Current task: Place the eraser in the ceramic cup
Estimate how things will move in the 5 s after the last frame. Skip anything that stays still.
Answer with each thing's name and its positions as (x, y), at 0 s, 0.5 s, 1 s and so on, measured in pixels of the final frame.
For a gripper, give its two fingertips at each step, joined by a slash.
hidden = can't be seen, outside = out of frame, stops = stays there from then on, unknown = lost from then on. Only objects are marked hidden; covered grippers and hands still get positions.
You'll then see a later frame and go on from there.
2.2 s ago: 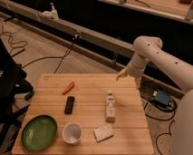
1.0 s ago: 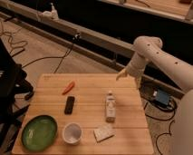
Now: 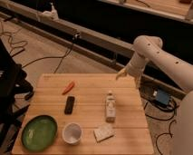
robot's right gripper: (119, 81)/(138, 89) (108, 84)/(127, 92) (89, 88)/(108, 93) (76, 92)/(96, 95) (76, 92)/(96, 95) (73, 90)/(92, 94) (67, 91)/(84, 94) (60, 93)/(78, 95) (61, 94)/(79, 96) (61, 97)/(79, 99) (63, 101)/(80, 103)

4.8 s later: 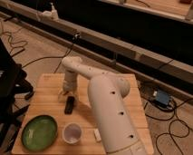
black eraser: (70, 105) (70, 105) (69, 106) (72, 99) (74, 90) (77, 89) (77, 89) (74, 88) (72, 92) (71, 95) (70, 97)
robot's right gripper: (62, 100)/(79, 102) (66, 102)/(77, 104) (71, 102)/(73, 103) (75, 95)/(76, 95) (78, 86)/(79, 86) (80, 85)/(81, 85) (80, 85)/(81, 85) (77, 83)/(78, 83) (75, 88)/(76, 88) (73, 92)/(74, 92) (73, 92)/(74, 92)

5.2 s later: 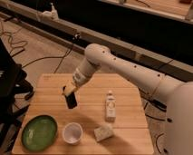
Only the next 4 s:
black eraser: (70, 97) (68, 99) (66, 105) (67, 112) (68, 118) (69, 122) (70, 127) (71, 129) (73, 132)
robot's right gripper: (71, 92)/(72, 92) (69, 94)/(70, 93) (68, 99)/(69, 99) (68, 107)/(69, 106) (69, 114)/(70, 113) (71, 119)/(72, 118) (67, 126)/(74, 117) (66, 128)/(78, 114) (68, 127)/(79, 113)

